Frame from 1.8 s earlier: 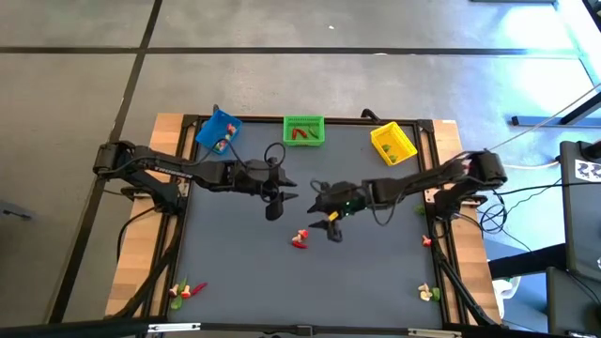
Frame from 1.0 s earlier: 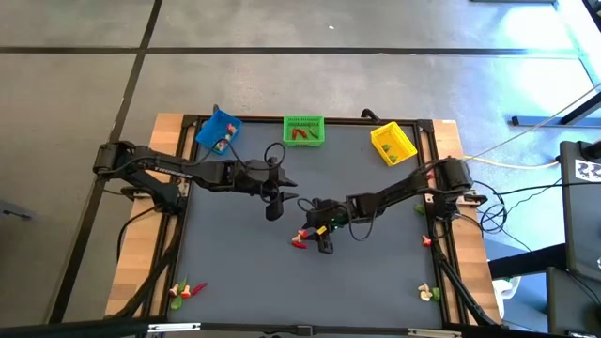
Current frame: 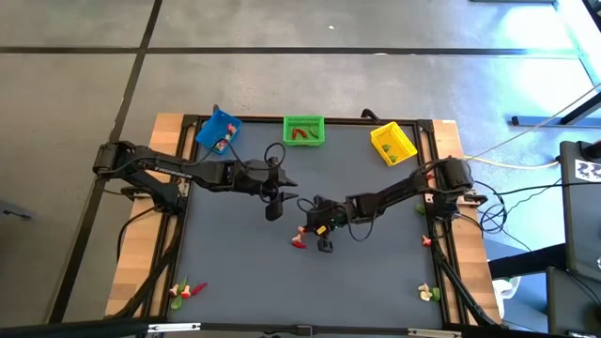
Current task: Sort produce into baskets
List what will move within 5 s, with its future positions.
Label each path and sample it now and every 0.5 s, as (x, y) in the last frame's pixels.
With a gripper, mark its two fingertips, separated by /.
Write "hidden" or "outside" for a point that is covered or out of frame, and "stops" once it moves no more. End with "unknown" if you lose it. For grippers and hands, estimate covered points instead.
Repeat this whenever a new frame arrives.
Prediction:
red-capped toy mushroom: (301, 229) (309, 215) (308, 211) (304, 213) (304, 213) (304, 209) (287, 183) hidden hidden hidden hidden
robot's left gripper: (297, 187)/(298, 196) (298, 193)/(298, 202) (305, 208)/(304, 218) (306, 210)/(304, 219) (305, 214)/(305, 216) (304, 212)/(304, 212) (288, 188)/(288, 189) (258, 149)/(258, 150) (229, 127)/(230, 127) (220, 127)/(221, 128) (219, 126)/(225, 131)
robot's right gripper: (304, 229)/(304, 229) (311, 218)/(311, 217) (311, 214)/(311, 213) (307, 215)/(307, 214) (308, 216)/(308, 215) (314, 219)/(314, 211) (319, 221)/(319, 211) (313, 224)/(313, 215) stops

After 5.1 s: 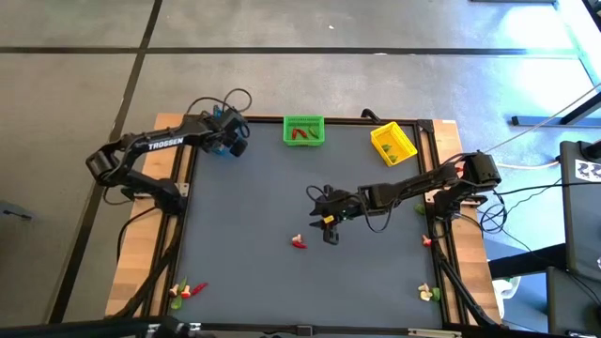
robot's left gripper: (223, 129)/(230, 134) (270, 166)/(272, 172) (291, 203)/(290, 211) (298, 231)/(296, 238) (298, 236)/(296, 243) (299, 234)/(298, 237) (296, 231)/(296, 232) (285, 210)/(285, 211) (266, 169)/(267, 170) (240, 141)/(241, 143) (219, 128)/(221, 129)

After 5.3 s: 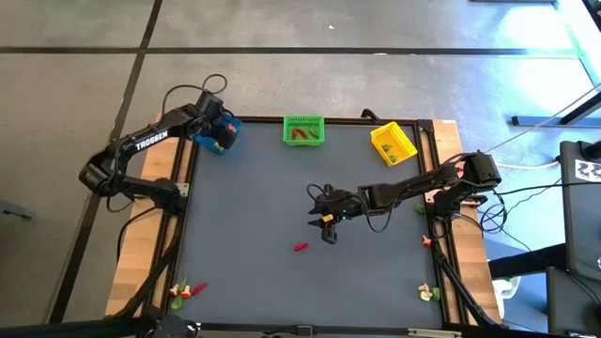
red chili pepper: (300, 247) (300, 247) (300, 247) (300, 247) (300, 247) (300, 247) (301, 247) (302, 247) (298, 234) (294, 199) (293, 154)
robot's left gripper: (216, 127)/(221, 130) (235, 139)/(240, 145) (265, 165)/(267, 173) (287, 202)/(285, 211) (301, 234)/(298, 243) (304, 243)/(300, 252) (302, 245)/(299, 252) (300, 247)/(300, 248) (299, 235)/(298, 237) (294, 199)/(294, 201) (292, 152)/(292, 155)

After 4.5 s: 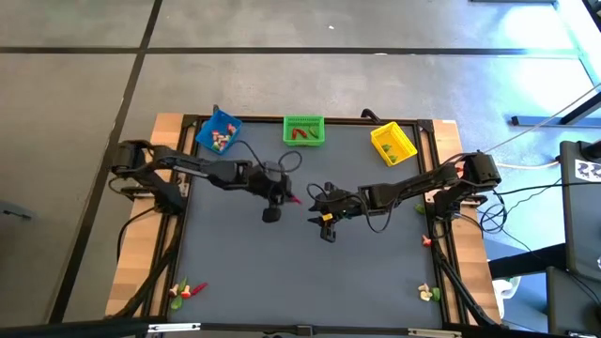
red chili pepper: (294, 199) (293, 154) (294, 133) (299, 125) hidden hidden hidden (291, 134) stops
robot's left gripper: (294, 199)/(294, 201) (292, 152)/(292, 155) (292, 132)/(293, 134) (299, 124)/(300, 127) (296, 126)/(297, 128) (295, 123)/(299, 130) (297, 122)/(301, 130) (291, 149)/(294, 158) (274, 188)/(275, 197) (253, 228)/(252, 238) (235, 251)/(233, 261)

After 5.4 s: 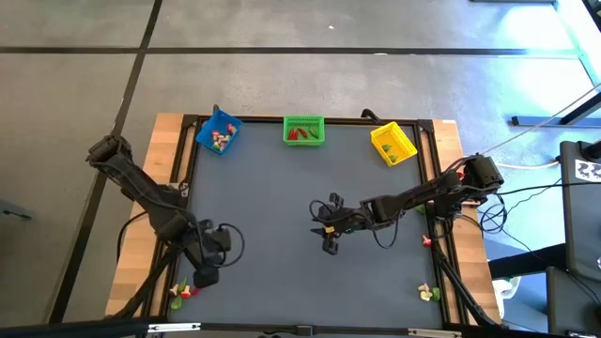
red chili pepper: (198, 288) hidden hidden hidden hidden hidden hidden (284, 220) (286, 217) stops
robot's left gripper: (216, 256)/(217, 266) (197, 270)/(201, 279) (197, 281)/(200, 290) (199, 283)/(200, 290) (202, 281)/(202, 283) (225, 266)/(225, 269) (257, 241)/(258, 243) (283, 223)/(284, 226) (288, 213)/(289, 216) stops
robot's right gripper: (311, 231)/(313, 221) (313, 231)/(315, 222) (313, 231)/(315, 222) (314, 231)/(316, 222) (313, 230)/(315, 221) (307, 230)/(309, 221) (296, 234)/(299, 217) (293, 234)/(294, 216) (287, 235)/(287, 218) (286, 224)/(287, 215) (285, 219)/(286, 211)

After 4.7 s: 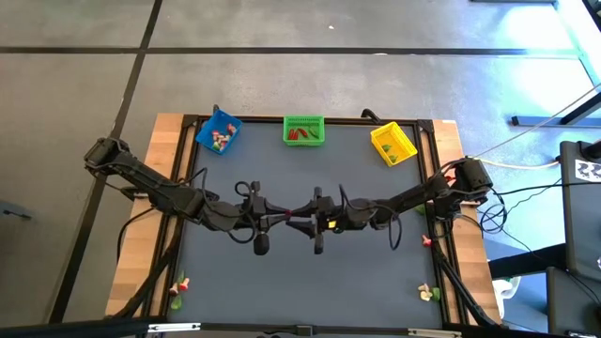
red chili pepper: (288, 215) (288, 214) (288, 213) (292, 197) (300, 171) (308, 147) (316, 134) (321, 127) (320, 130) (317, 134) (317, 134)
robot's left gripper: (290, 213)/(291, 215) (290, 213)/(291, 215) (290, 211)/(291, 214) (278, 205)/(280, 215) (273, 210)/(275, 220) (276, 206)/(278, 216) (276, 205)/(278, 215) stops
robot's right gripper: (286, 223)/(286, 215) (285, 219)/(286, 212) (285, 217)/(285, 215) (286, 214)/(286, 211) (296, 181)/(297, 179) (308, 145)/(310, 144) (317, 128)/(319, 127) (319, 131)/(320, 130) (320, 131)/(322, 130) (315, 134)/(322, 129) (299, 164)/(303, 155)

